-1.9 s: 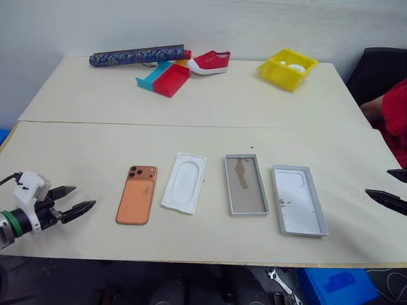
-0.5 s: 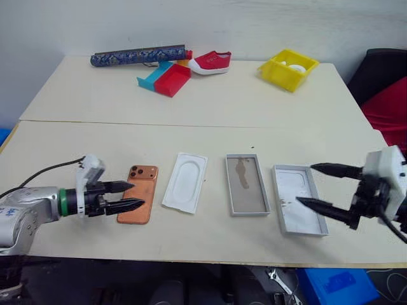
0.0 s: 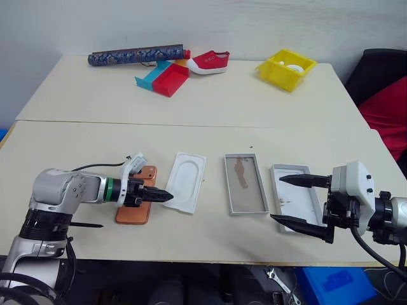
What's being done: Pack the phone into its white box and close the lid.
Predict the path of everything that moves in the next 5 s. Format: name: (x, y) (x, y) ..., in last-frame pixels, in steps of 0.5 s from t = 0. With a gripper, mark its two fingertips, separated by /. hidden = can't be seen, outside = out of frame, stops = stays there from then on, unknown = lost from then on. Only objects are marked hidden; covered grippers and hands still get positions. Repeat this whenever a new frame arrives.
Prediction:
orange phone: (137, 194) (140, 192) (143, 191) (138, 192) (138, 192) (139, 191) (139, 190) (142, 189) stops
white insert tray: (185, 182) (188, 181) (198, 179) (192, 182) (188, 180) (208, 182) (234, 186) (251, 188) (251, 190) (238, 187) (244, 191)
white box base with grey interior: (246, 184) (249, 184) (251, 185) (246, 183) (246, 184) (247, 192) (245, 193) (246, 192) (246, 192) (240, 189) (245, 192)
left gripper: (168, 197)/(174, 196) (173, 198)/(179, 197) (181, 197)/(185, 196) (175, 200)/(178, 199) (171, 200)/(174, 199) (191, 203)/(193, 203) (217, 205)/(220, 205) (234, 205)/(237, 205) (235, 205)/(238, 205) (228, 201)/(235, 201) (211, 171)/(217, 190)
right gripper: (279, 179)/(270, 215) (274, 187)/(264, 223) (274, 188)/(264, 224) (270, 191)/(261, 227) (252, 202)/(250, 218) (245, 219)/(244, 225) (250, 214)/(246, 233) (291, 201)/(282, 238) (293, 200)/(280, 235) (286, 194)/(273, 229) (261, 183)/(254, 201)

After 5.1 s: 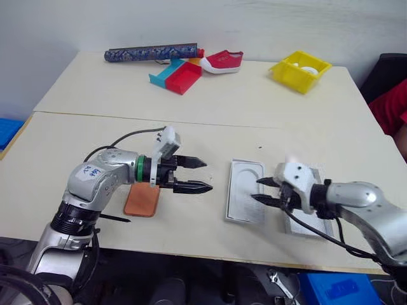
orange phone: (144, 188) (144, 188) (144, 189) (143, 189) (139, 191) (146, 191) (157, 190) (165, 189) (169, 188) stops
left gripper: (207, 165)/(213, 187) (209, 162)/(214, 187) (211, 160)/(216, 187) (211, 161)/(215, 189) (129, 187)/(135, 199) (122, 198)/(130, 202) (146, 201)/(155, 200) (155, 199)/(163, 196) (157, 198)/(165, 191) stops
right gripper: (256, 181)/(251, 196) (247, 179)/(244, 187) (238, 176)/(238, 179) (242, 172)/(243, 173) (196, 183)/(196, 185) (179, 191)/(178, 193) (176, 195)/(175, 197) (181, 192)/(180, 194) (184, 190)/(184, 192) (186, 189)/(186, 191) (188, 187)/(188, 189)

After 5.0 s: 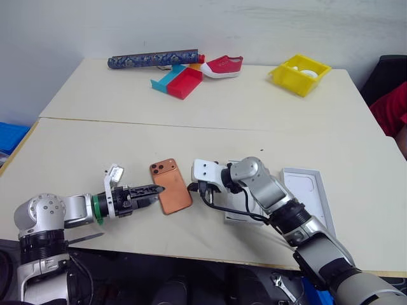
orange phone: (171, 186) (158, 189) (166, 185) (160, 186) (156, 183) (156, 175) (182, 178) (212, 183) (243, 189) stops
white insert tray: (244, 191) (232, 189) (237, 189) (235, 189) (235, 189) (235, 189) (241, 190) (244, 191) (247, 191) stops
white box base with grey interior: (244, 193) (232, 191) (237, 191) (235, 191) (235, 191) (235, 191) (241, 191) (244, 192) (247, 193) stops
white box lid with phone picture: (308, 203) (295, 198) (299, 200) (298, 200) (298, 200) (298, 200) (303, 202) (308, 204) stops
left gripper: (159, 198)/(165, 188) (132, 203)/(140, 200) (159, 192)/(167, 188) (172, 207)/(180, 197) (166, 199)/(173, 193) (165, 197)/(169, 194) (189, 201)/(194, 199) (219, 207)/(224, 205) (249, 212)/(254, 211) (254, 217)/(263, 212) (249, 217)/(258, 215)
right gripper: (188, 187)/(188, 189) (176, 191)/(176, 193) (181, 189)/(180, 191) (177, 190)/(177, 192) (176, 192)/(176, 194) (182, 189)/(181, 191) (217, 178)/(212, 188) (250, 178)/(238, 197) (284, 178)/(264, 207) stops

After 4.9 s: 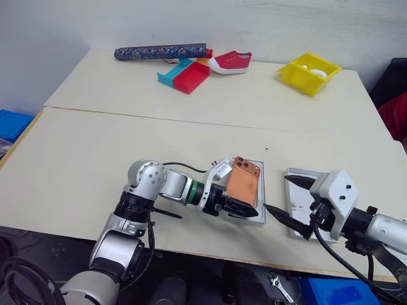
orange phone: (242, 186) (251, 186) (252, 189) (252, 190) (250, 189) (247, 189) (246, 189) (247, 189) (248, 189) (251, 189) (251, 188)
white box lid with phone picture: (310, 204) (310, 204) (309, 203) (307, 202) (305, 200) (271, 176) (215, 168) (213, 177) (225, 183) (244, 189) (247, 192)
left gripper: (250, 217)/(259, 214) (245, 217)/(254, 217) (218, 180)/(224, 193) (214, 162)/(213, 191) (215, 156)/(214, 189) (207, 161)/(208, 192) (194, 168)/(195, 194) (192, 174)/(194, 183) (210, 177)/(212, 181) (230, 177)/(232, 180) (218, 179)/(218, 181)
right gripper: (284, 177)/(263, 204) (285, 180)/(264, 207) (297, 185)/(272, 207) (300, 189)/(275, 197) (288, 193)/(280, 195) (262, 173)/(255, 174) (209, 159)/(207, 160) (209, 167)/(206, 166) (224, 171)/(221, 169) (266, 183)/(257, 183) (265, 224)/(262, 226)

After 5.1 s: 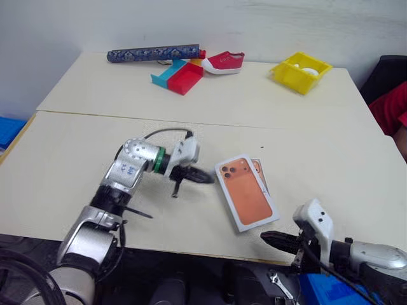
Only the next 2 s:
white box lid with phone picture: (247, 193) (256, 191) (256, 186) (254, 187) (248, 186)
left gripper: (214, 179)/(214, 182) (229, 182)/(230, 184) (233, 175)/(234, 177) (238, 172)/(238, 176) (200, 171)/(200, 184)
right gripper: (262, 234)/(260, 236) (258, 229)/(256, 231) (254, 216)/(253, 217) (265, 195)/(262, 199) (291, 193)/(280, 207)

